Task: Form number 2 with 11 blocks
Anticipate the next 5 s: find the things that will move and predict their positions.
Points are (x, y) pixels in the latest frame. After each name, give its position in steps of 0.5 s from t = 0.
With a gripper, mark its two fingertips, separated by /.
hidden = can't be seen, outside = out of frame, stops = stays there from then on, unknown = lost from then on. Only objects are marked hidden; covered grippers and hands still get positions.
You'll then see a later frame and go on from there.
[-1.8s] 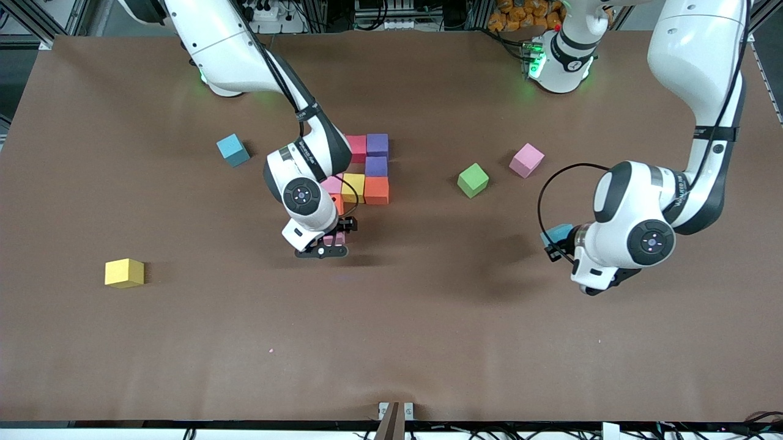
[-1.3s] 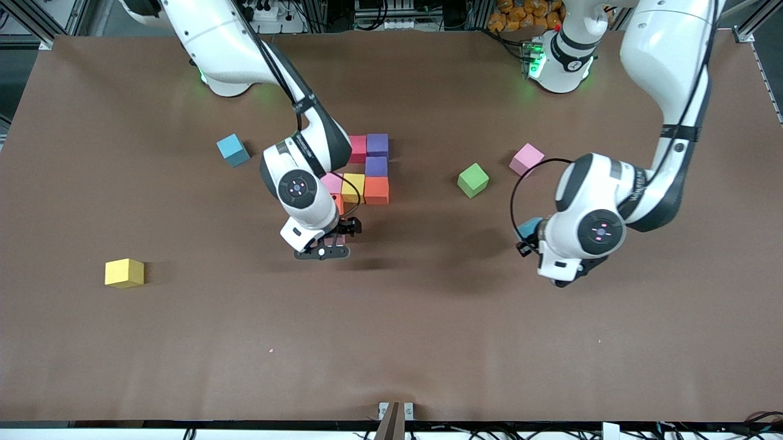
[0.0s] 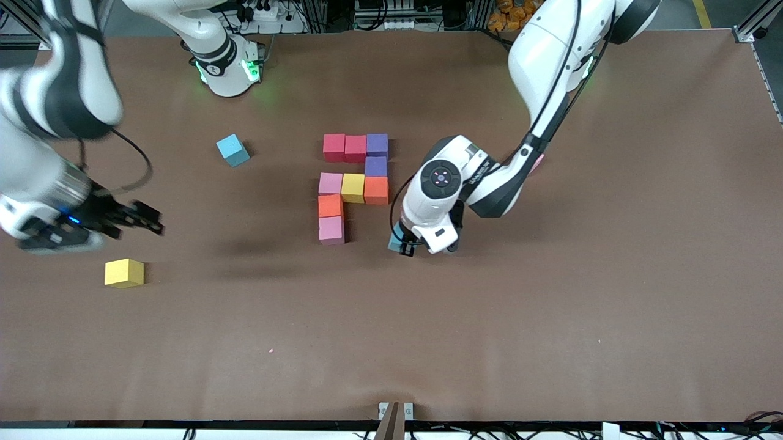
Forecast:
light blue block: (401, 240) (378, 242) (363, 241) (355, 237) stops
robot's left gripper: (403, 248)/(407, 230) (382, 251)/(380, 232) (366, 247)/(364, 230) (357, 244)/(356, 228) (358, 244)/(356, 227) (356, 242)/(355, 226) (355, 241)/(354, 224) (355, 238)/(355, 221) (356, 238)/(355, 222) (361, 245)/(359, 221) (360, 247)/(358, 218)
robot's right gripper: (120, 234)/(160, 230) (50, 156)/(97, 152) (22, 141)/(74, 138) (33, 146)/(84, 143) (34, 143)/(84, 139) (25, 140)/(74, 138) (34, 144)/(83, 140) (33, 147)/(82, 143) (32, 148)/(81, 145) (30, 148)/(80, 144) (24, 147)/(75, 143)

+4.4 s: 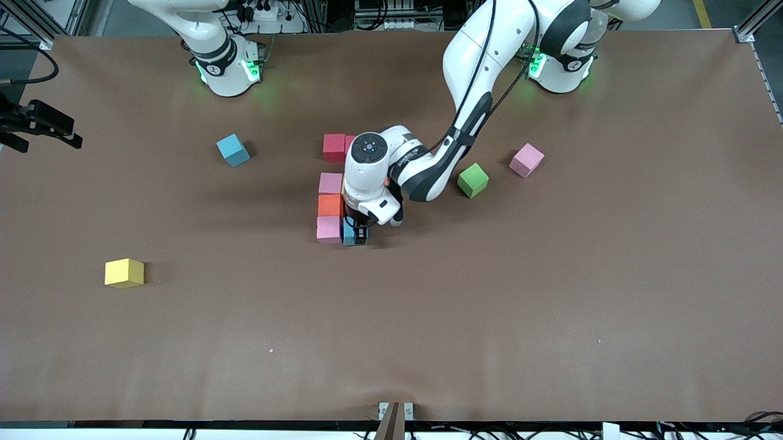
green block: (472, 180) (472, 180) (472, 180) (472, 180) (472, 180) (472, 180) (472, 180) (472, 181) (468, 194) (448, 219) (417, 232)
robot's left gripper: (357, 241)/(356, 221) (360, 247)/(358, 219) (367, 245)/(364, 214) (388, 235)/(393, 203) (422, 204)/(437, 176) (457, 179)/(478, 157) (463, 185)/(484, 164) (460, 188)/(480, 169) (461, 199)/(473, 185) (440, 226)/(449, 209) (406, 236)/(410, 218)
robot's right gripper: (31, 148)/(80, 145) (26, 148)/(76, 144) (22, 147)/(73, 143) (22, 147)/(73, 143) (21, 147)/(71, 144) (14, 146)/(66, 143) (13, 147)/(65, 144) (5, 160)/(58, 157) stops

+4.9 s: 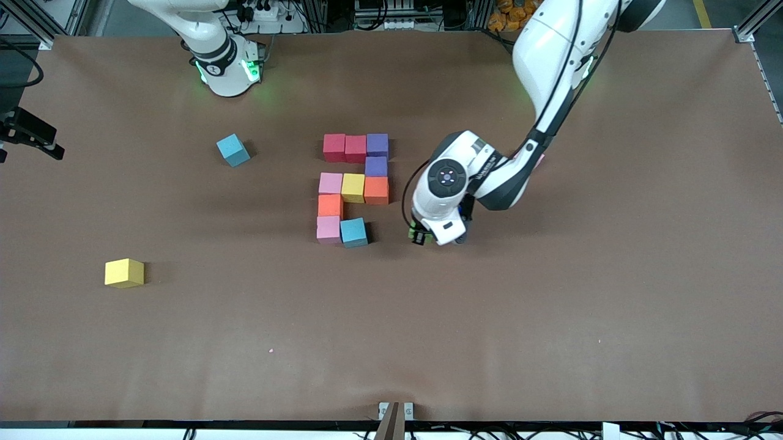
green block: (422, 231) (405, 234) (387, 236) (377, 238) (375, 237) (375, 235) stops
robot's left gripper: (416, 236)/(420, 218) (387, 237)/(390, 219) (377, 242)/(380, 224) (372, 246)/(374, 228) (370, 245)/(371, 228) (372, 242)/(373, 224) (372, 241)/(372, 223) (372, 247)/(373, 217) (380, 245)/(380, 213) (446, 259)/(443, 223) (538, 260)/(539, 221)

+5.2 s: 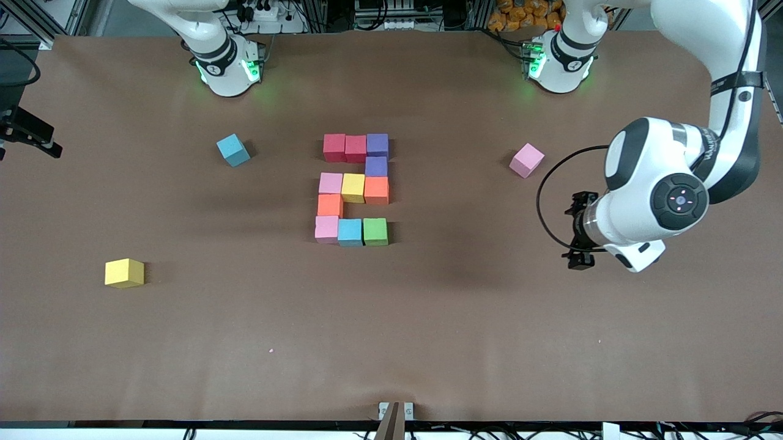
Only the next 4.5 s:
robot's left gripper: (566, 255)/(567, 215) (568, 232)/(573, 194) (613, 219)/(629, 183) (625, 197)/(657, 172) (638, 159)/(682, 146) (622, 143)/(671, 140) (620, 149)/(668, 147) (631, 158)/(686, 161) (625, 151)/(682, 156) (626, 152)/(683, 158)
robot's right gripper: (6, 157)/(59, 154) (6, 157)/(59, 154) (6, 157)/(59, 154) (5, 157)/(59, 155) (2, 160)/(55, 158) outside/(54, 157) outside/(50, 157) outside/(46, 160) stops

